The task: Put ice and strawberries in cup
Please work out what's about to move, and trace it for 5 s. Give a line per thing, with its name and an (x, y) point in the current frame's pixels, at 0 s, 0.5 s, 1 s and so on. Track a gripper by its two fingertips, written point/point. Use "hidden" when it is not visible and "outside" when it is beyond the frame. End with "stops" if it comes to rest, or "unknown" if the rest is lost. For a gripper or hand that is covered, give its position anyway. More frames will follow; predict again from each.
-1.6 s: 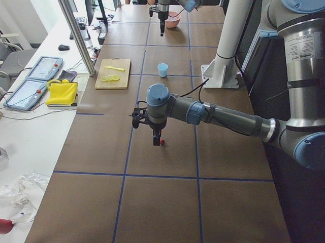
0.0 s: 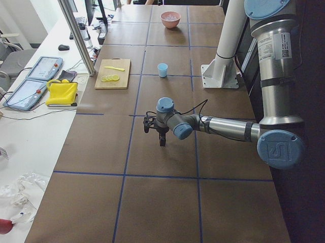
small red strawberry: hidden hidden hidden hidden (162, 142) (161, 134) (157, 111) (153, 95) hidden hidden hidden
robot's left gripper: (162, 145)/(162, 132) (161, 146)/(161, 133) (162, 146)/(161, 133) (163, 146)/(162, 134) (163, 146)/(163, 137) (162, 139)/(162, 135) (157, 115)/(157, 112) (157, 85)/(156, 82) (158, 72)/(157, 69) (162, 64)/(161, 61) (165, 64)/(164, 61)
robot's right gripper: (159, 4)/outside (160, 4)/outside (160, 4)/(158, 0) (160, 4)/outside (159, 4)/outside (160, 4)/outside (161, 3)/outside outside outside stops

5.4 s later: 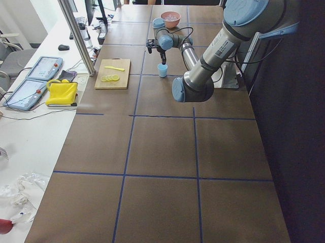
robot's left gripper: (164, 64)/(164, 61) (163, 65)/(162, 62) (163, 67)/(162, 61) (159, 69)/(157, 61) (146, 83)/(147, 74) (134, 107)/(138, 96) (131, 141)/(137, 127) (144, 171)/(148, 154) (151, 178)/(154, 160) (150, 182)/(154, 163) (150, 183)/(153, 164)

